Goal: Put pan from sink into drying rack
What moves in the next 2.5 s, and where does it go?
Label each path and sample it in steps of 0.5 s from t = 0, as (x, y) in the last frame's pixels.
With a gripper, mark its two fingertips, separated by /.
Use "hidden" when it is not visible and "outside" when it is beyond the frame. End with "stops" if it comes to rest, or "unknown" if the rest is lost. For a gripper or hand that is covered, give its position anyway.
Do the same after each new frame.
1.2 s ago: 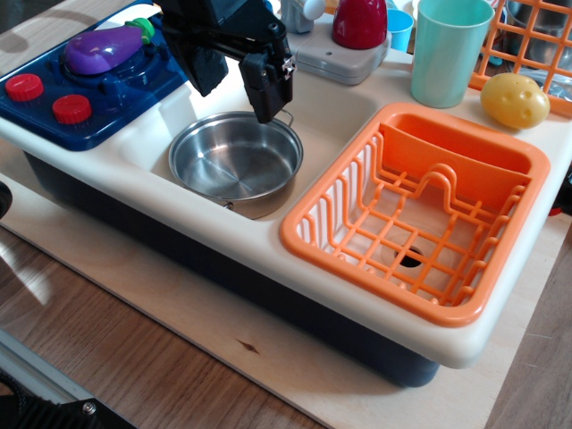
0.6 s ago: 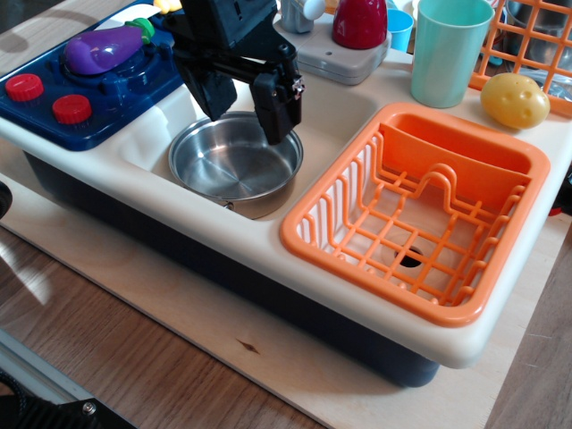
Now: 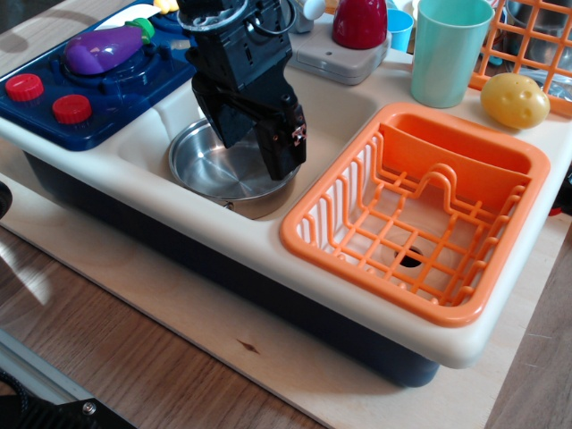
small silver metal pan: (236, 163) (236, 162) (239, 159) (244, 156) (270, 114) (341, 119)
black robot gripper: (228, 147)/(278, 179) (233, 172)/(270, 208) (243, 190)/(263, 212) (259, 194)/(267, 204) (307, 148)/(316, 156) (395, 164)/(406, 173)

